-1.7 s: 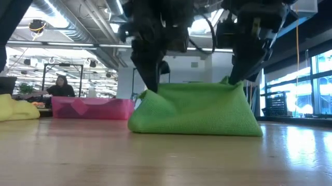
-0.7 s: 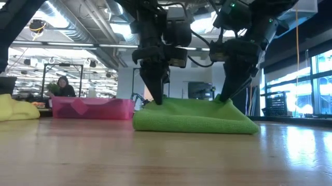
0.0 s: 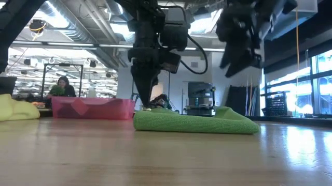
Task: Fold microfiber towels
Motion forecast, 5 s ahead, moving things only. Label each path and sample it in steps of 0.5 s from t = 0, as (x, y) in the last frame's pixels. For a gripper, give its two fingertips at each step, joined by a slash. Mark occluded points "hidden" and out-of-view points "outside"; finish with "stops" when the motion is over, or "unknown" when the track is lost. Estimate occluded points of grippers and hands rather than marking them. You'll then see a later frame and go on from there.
green microfiber towel: (195, 121) (193, 121) (191, 121) (189, 121) (181, 118) (173, 115) (165, 113) (152, 81) (145, 52) (145, 29) (146, 25)
robot's left gripper: (146, 106)/(145, 105) (150, 80)/(150, 77) (138, 48)/(139, 44) (127, 45)/(128, 40) (125, 36)/(128, 30) (128, 26)/(132, 18) (135, 33)/(137, 27) (133, 40)/(134, 30) (141, 9)/outside (143, 13)/outside (152, 14)/outside
robot's right gripper: (221, 70)/(226, 78) (229, 99)/(244, 115) (217, 119)/(234, 136) (210, 120)/(223, 136) (210, 130)/(218, 141) (209, 137)/(210, 137) (179, 101)/(179, 101) (160, 66)/(160, 66) (143, 15)/(143, 15) outside outside

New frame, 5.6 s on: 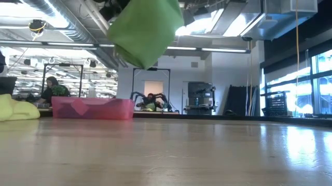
green microfiber towel: (148, 28) (148, 29) (146, 32) (109, 63) (94, 83) (95, 91) (99, 95) (99, 101) (99, 103) stops
robot's left gripper: outside (158, 13)/outside (152, 15)/(151, 14) (120, 52)/(120, 52) (100, 79)/(100, 79) (100, 94)/(100, 94) (108, 100)/(108, 100) (110, 101)/(109, 102) (111, 99)/(110, 101) (110, 96)/(110, 97) (102, 89)/(102, 89)
robot's right gripper: outside outside (162, 2)/(162, 3) (165, 10)/(165, 11) (165, 10)/(165, 12) (173, 17)/(173, 19) (175, 18)/(175, 20) (180, 20)/(179, 22) stops

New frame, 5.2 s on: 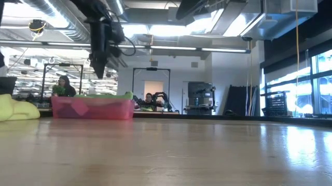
robot's left gripper: (100, 79)/(101, 80) (96, 93)/(96, 94) (71, 104)/(70, 105) (98, 86)/(99, 87) (93, 59)/(96, 58) (49, 49)/(50, 49) (4, 62)/(6, 62) (15, 75)/(18, 76) (10, 86)/(11, 87) (4, 85)/(4, 85) outside
robot's right gripper: (178, 17)/(177, 20) (176, 14)/(176, 18) (164, 6)/(165, 9) (164, 5)/(165, 9) outside/(173, 3) (187, 0)/(186, 6) (201, 2)/(199, 8) (203, 3)/(201, 8) (195, 13)/(194, 17) (185, 24)/(185, 26) (183, 24)/(183, 27)

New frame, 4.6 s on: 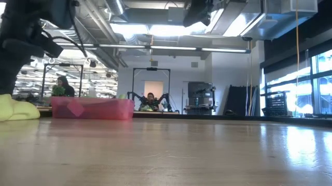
robot's left gripper: (6, 85)/(7, 85) outside outside outside outside outside outside outside outside outside outside
robot's right gripper: (183, 24)/(184, 27) (183, 24)/(184, 27) (187, 22)/(186, 24) (191, 20)/(190, 23) (189, 19)/(188, 22) (186, 19)/(185, 22) outside outside outside outside outside

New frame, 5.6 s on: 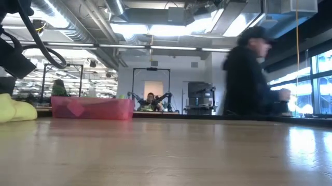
yellow microfiber towel: (9, 110) (9, 110) (32, 110) (87, 110) (143, 111) (164, 116) (163, 118) (163, 118) (160, 118) (145, 120) (118, 122)
robot's left gripper: outside outside outside (128, 72)/(128, 72) (170, 80)/(170, 80) (139, 67)/(142, 66) (109, 73)/(110, 73) (125, 104)/(126, 103) (107, 123)/(107, 123) (83, 127)/(84, 128) (70, 116)/(72, 116)
robot's right gripper: outside/(196, 0) (194, 0)/(194, 3) (210, 10)/(210, 13) (226, 13)/(226, 17) (228, 13)/(228, 17) (224, 11)/(224, 15) (204, 7)/(205, 10) (207, 17)/(208, 19) (166, 18)/(168, 22) (174, 35)/(177, 39) (175, 59)/(177, 61)

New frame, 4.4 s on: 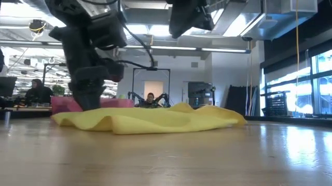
yellow microfiber towel: (151, 119) (118, 122) (118, 122) (127, 124) stops
robot's left gripper: (95, 127)/(96, 126) (71, 117)/(73, 118) (60, 118)/(63, 118) (67, 109)/(71, 107) (49, 112)/(53, 110) (23, 118)/(24, 117) (6, 117)/(7, 116) (7, 113)/(11, 111) (55, 73)/(60, 69) (68, 66)/(72, 62) (76, 62)/(80, 57)
robot's right gripper: (170, 35)/(174, 39) (178, 50)/(180, 52) (162, 75)/(163, 78) (181, 124)/(181, 126) (211, 95)/(211, 96) (210, 85)/(211, 88) (245, 102)/(251, 116) (236, 107)/(244, 119) (220, 107)/(227, 122) (232, 118)/(240, 136) (206, 88)/(208, 91)

